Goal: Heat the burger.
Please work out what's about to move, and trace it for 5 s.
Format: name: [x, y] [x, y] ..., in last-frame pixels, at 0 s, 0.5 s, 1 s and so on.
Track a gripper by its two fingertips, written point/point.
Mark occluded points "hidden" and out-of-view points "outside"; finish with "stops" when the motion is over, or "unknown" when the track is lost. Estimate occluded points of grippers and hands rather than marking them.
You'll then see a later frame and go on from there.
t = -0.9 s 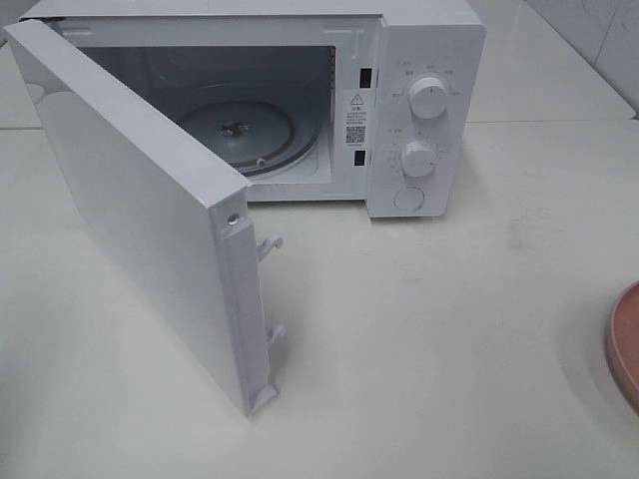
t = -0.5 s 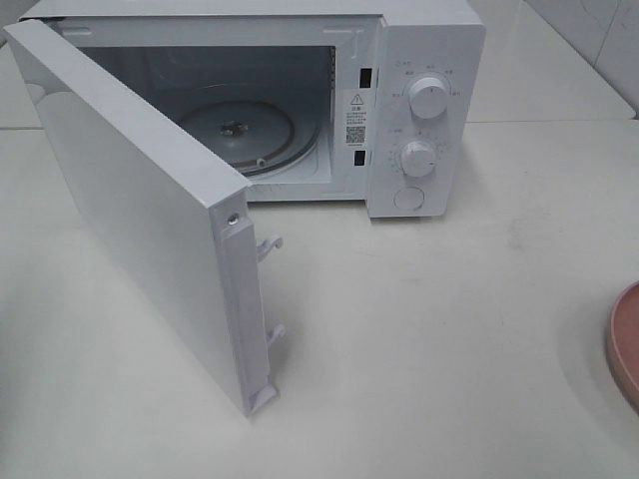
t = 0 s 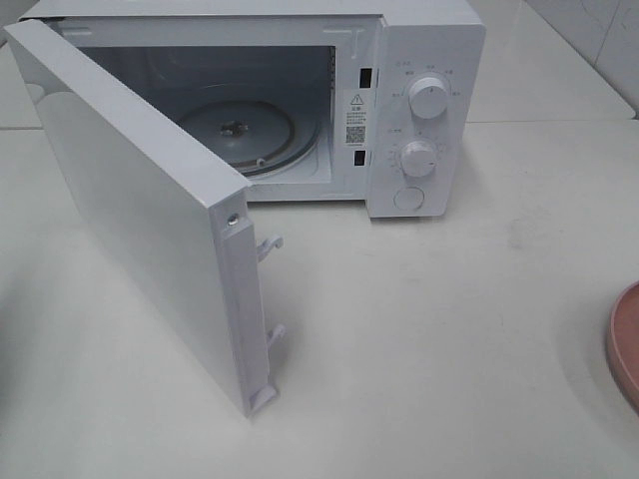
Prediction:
white microwave door: [146, 205] [146, 205] [146, 205] [198, 163] [210, 128] [211, 124] stops
black robot gripper: outside outside [78, 162]/[91, 214] [167, 146]/[192, 192] [247, 108]/[289, 146] [293, 89]/[338, 116] [328, 89]/[375, 115] [367, 138]/[396, 169] [326, 200]/[346, 230] [151, 195]/[212, 209] [11, 191]/[104, 193]

